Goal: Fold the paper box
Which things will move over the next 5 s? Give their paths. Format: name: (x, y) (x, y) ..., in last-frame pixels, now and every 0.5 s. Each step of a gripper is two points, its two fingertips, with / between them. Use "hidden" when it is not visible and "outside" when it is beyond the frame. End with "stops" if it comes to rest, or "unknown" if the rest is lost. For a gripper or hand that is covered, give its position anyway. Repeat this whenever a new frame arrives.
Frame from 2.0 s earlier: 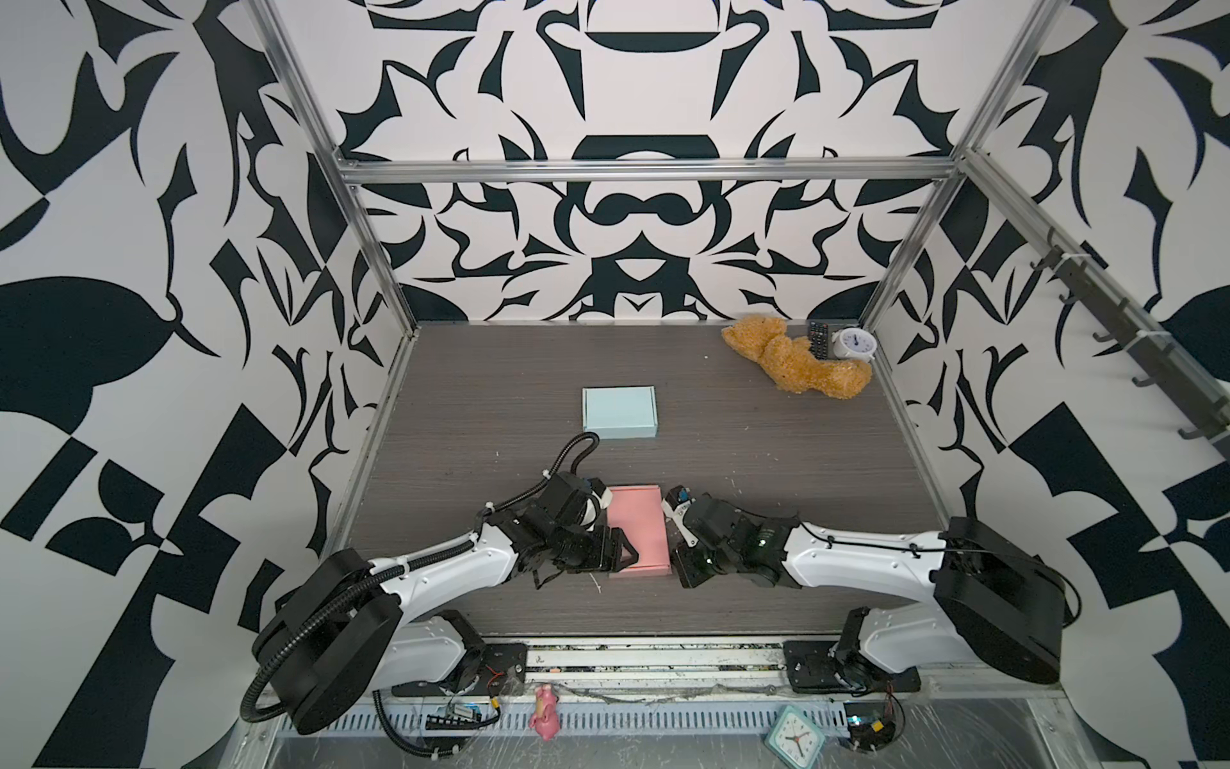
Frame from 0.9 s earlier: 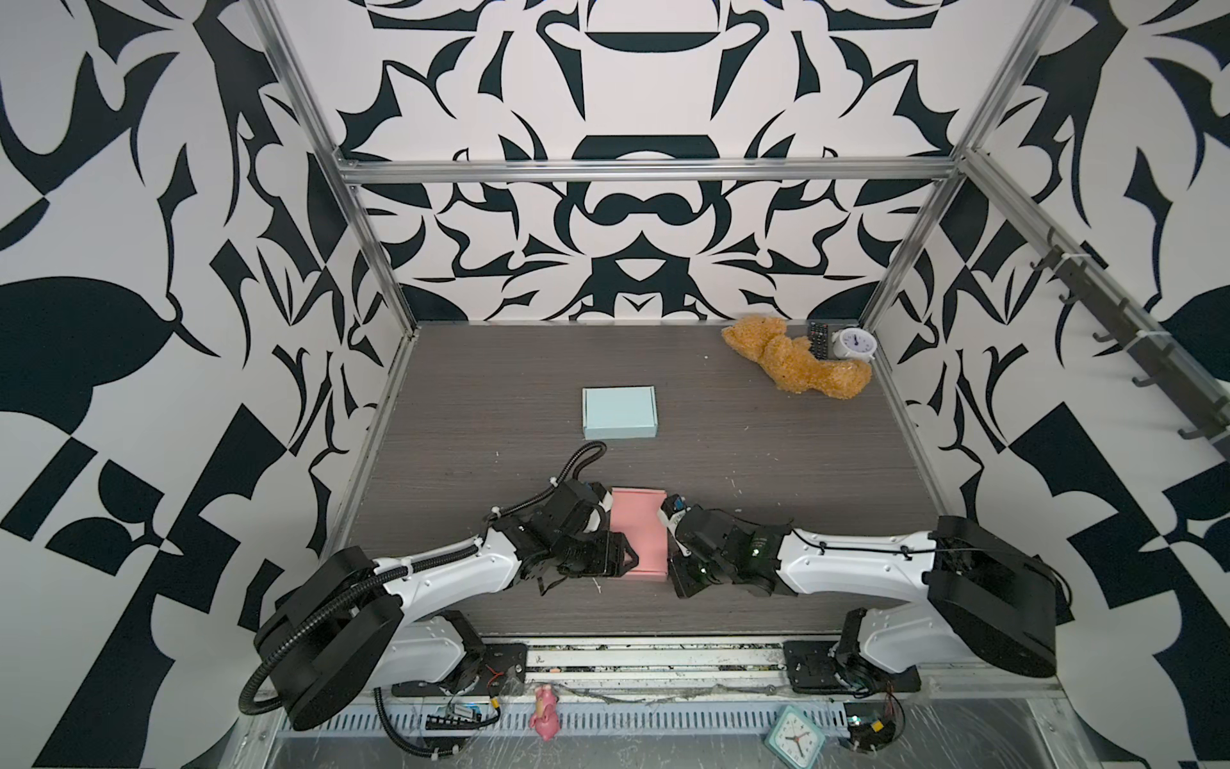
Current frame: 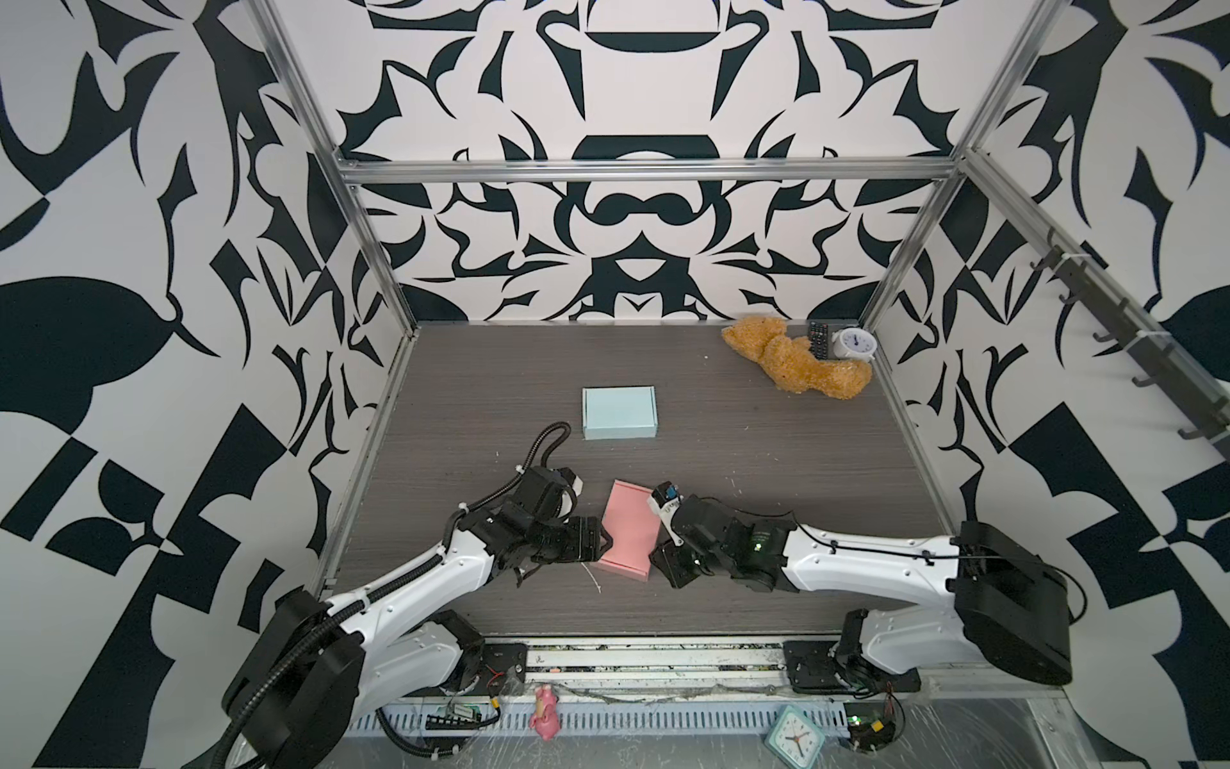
pink paper box: (630, 529) (630, 529) (631, 529) (632, 529) (636, 529) (626, 522) (603, 508) (578, 489) (554, 477) (537, 468) (529, 465)
robot's left gripper: (577, 546)/(611, 543) (583, 567)/(617, 566) (592, 576)/(627, 575) (601, 568)/(635, 568) (595, 556)/(629, 555) (583, 535)/(614, 530) (563, 500)/(593, 492) (538, 489)/(566, 478) (516, 474)/(542, 460) (499, 462)/(526, 448) (491, 458)/(527, 437)
robot's right gripper: (651, 559)/(662, 552) (636, 505)/(664, 491) (631, 487)/(661, 475) (626, 491)/(652, 481) (640, 505)/(662, 496) (640, 515)/(663, 507) (619, 509)/(643, 500) (592, 489)/(615, 481) (568, 479)/(591, 472) (550, 470)/(572, 464) (540, 473)/(567, 464)

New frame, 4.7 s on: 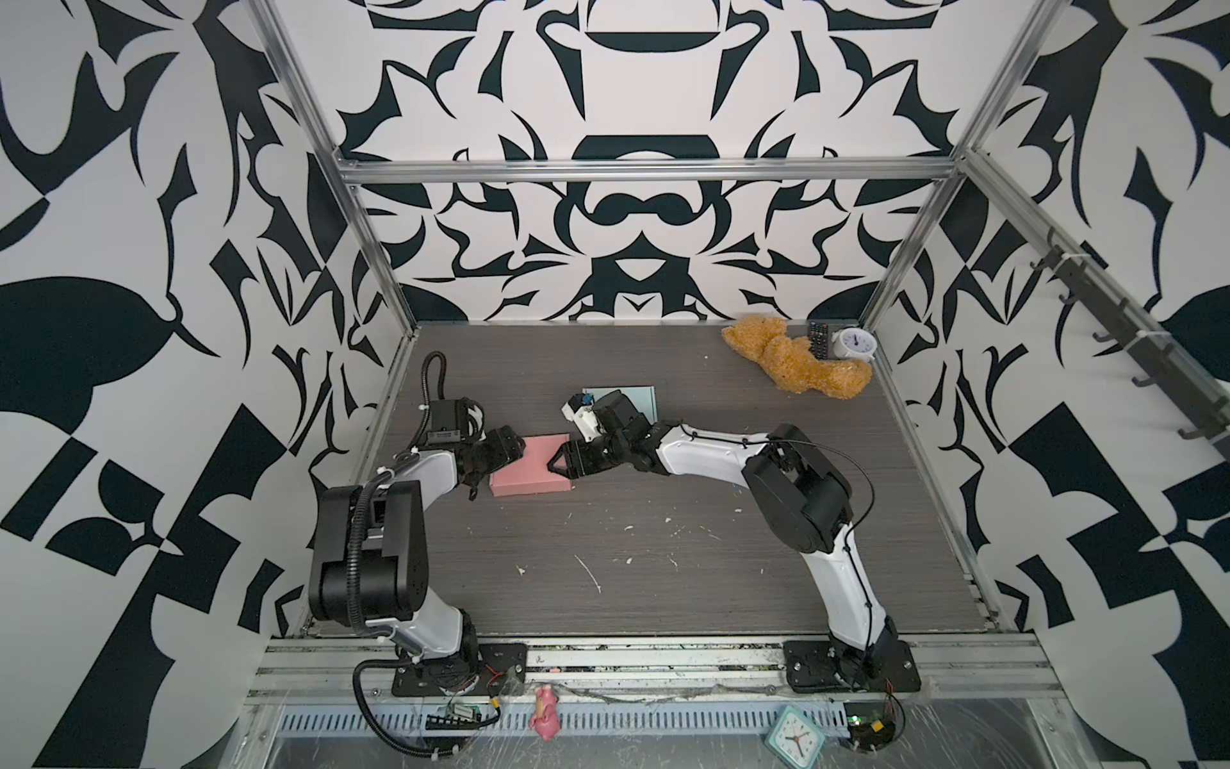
pink paper box: (530, 465) (528, 465) (529, 465) (530, 464) (530, 463) (535, 456) (540, 444) (544, 438) (542, 436) (537, 434) (525, 430)
robot's left gripper: (495, 460)/(525, 444) (483, 452)/(520, 431) (495, 477)/(535, 458) (516, 506)/(555, 487) (521, 501)/(553, 485) (525, 485)/(552, 468) (529, 472)/(550, 454) (523, 468)/(551, 448) (575, 468)/(583, 466) (575, 459)/(578, 458) (565, 441)/(568, 440)
robot's right gripper: (546, 469)/(568, 463) (541, 473)/(573, 463) (561, 474)/(594, 457) (602, 498)/(637, 476) (611, 500)/(646, 477) (618, 492)/(653, 468) (622, 491)/(657, 466) (627, 484)/(662, 459) (630, 485)/(666, 460) stops

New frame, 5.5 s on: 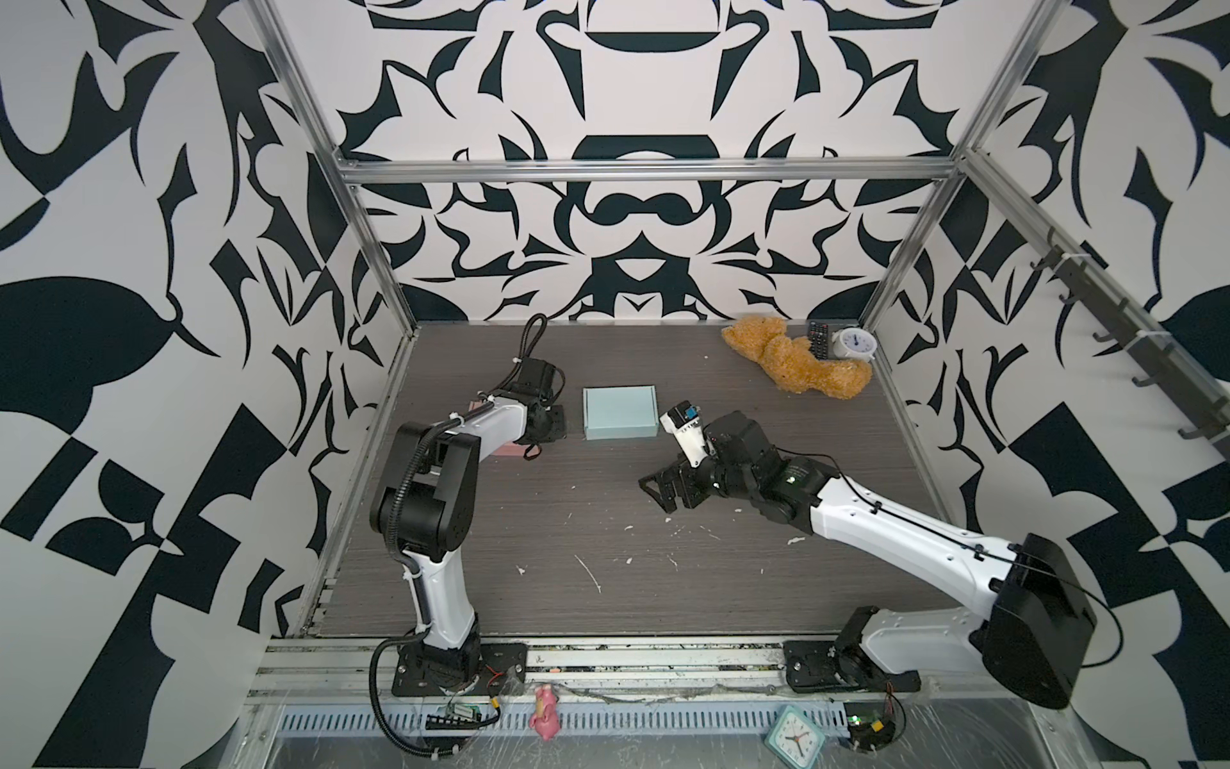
robot's left gripper: (546, 430)/(550, 430) (542, 421)/(547, 421) (529, 442)/(538, 440) (518, 458)/(526, 455) (519, 449)/(531, 445) (493, 450)/(539, 438) (445, 472)/(497, 459) (452, 477)/(503, 470) (461, 451)/(510, 446) (467, 443)/(515, 442) (466, 437)/(514, 436)
robot's right gripper: (641, 484)/(677, 459) (641, 484)/(678, 460) (642, 486)/(679, 462) (646, 483)/(683, 459) (651, 484)/(689, 460) (709, 457)/(757, 443) (759, 448)/(815, 441) (770, 455)/(825, 448) (769, 447)/(821, 442) (773, 444)/(823, 442) (780, 438)/(830, 440)

